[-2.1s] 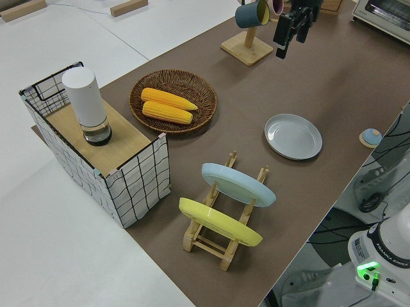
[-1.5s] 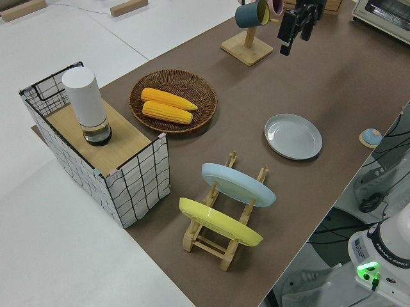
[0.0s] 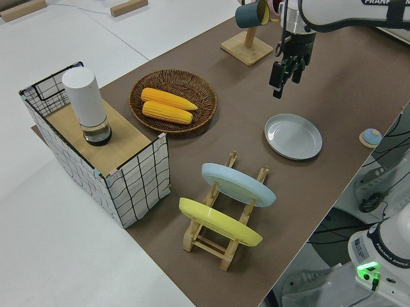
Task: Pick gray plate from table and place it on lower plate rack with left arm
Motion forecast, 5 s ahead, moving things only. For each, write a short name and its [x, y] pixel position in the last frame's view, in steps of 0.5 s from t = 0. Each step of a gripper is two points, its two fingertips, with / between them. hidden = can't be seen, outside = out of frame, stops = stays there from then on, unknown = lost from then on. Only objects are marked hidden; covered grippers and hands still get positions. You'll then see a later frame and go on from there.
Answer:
gray plate: [293, 136] [293, 136] [293, 136] [293, 136] [293, 136] [294, 134] [295, 133] [295, 131] [294, 129] [296, 121] [308, 104]
robot's left gripper: [294, 83]/[277, 97] [290, 103]/[274, 117] [288, 117]/[273, 131] [286, 126]/[271, 140] [283, 132]/[268, 146] [282, 134]/[267, 148] [278, 139]/[269, 147] [275, 142]/[273, 143] [275, 141]/[274, 142] [280, 129]/[280, 129] [298, 107]/[297, 107]

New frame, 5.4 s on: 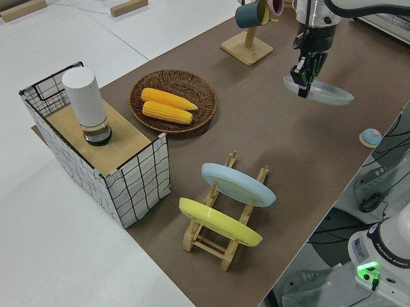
gray plate: [318, 91] [307, 90] [296, 90] [292, 102] [288, 115] [280, 125] [269, 134] [258, 143] [254, 150] [253, 153] [253, 155]
robot's left gripper: [303, 96]/[303, 97] [293, 88]/[293, 88] [293, 76]/[293, 76] [298, 86]/[298, 86] [296, 100]/[296, 100] [291, 108]/[291, 108] [277, 121]/[278, 121] [263, 132]/[263, 132] [259, 142]/[259, 142] [259, 145]/[260, 145] [259, 145]/[263, 140]

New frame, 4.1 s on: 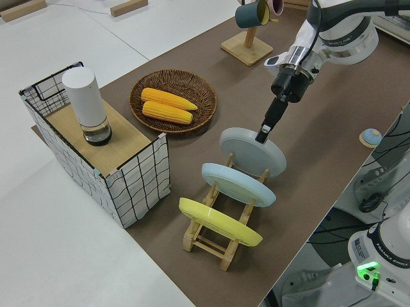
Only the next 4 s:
robot's left gripper: [259, 143]/[259, 143] [259, 145]/[260, 145] [260, 144]/[264, 138] [259, 135]/[265, 129] [272, 94]/[274, 98] [289, 62]/[284, 74] [303, 47]/[289, 61] [302, 38]/[284, 54] [307, 30]/[289, 46]

